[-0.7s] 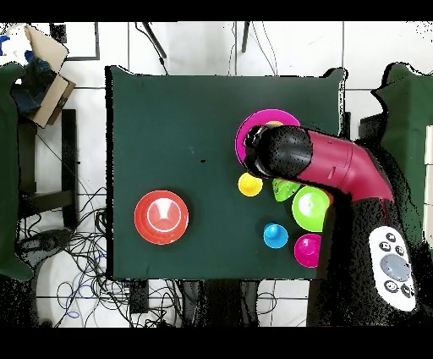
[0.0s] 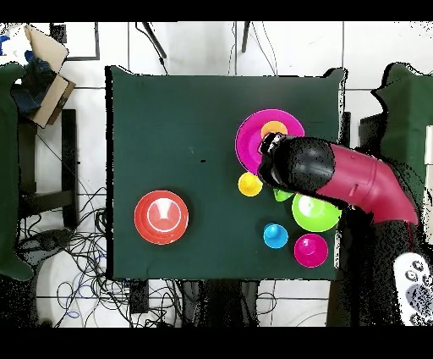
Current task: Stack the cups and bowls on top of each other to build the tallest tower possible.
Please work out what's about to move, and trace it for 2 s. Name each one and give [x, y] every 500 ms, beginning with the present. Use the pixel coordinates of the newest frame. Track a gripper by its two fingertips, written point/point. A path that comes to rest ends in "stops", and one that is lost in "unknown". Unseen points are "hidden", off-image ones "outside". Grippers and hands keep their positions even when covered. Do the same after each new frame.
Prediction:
gripper: [278, 145]/[291, 153] [289, 175]/[301, 184] [281, 188]/[293, 196] [278, 203]/[290, 210] [290, 214]/[302, 222]

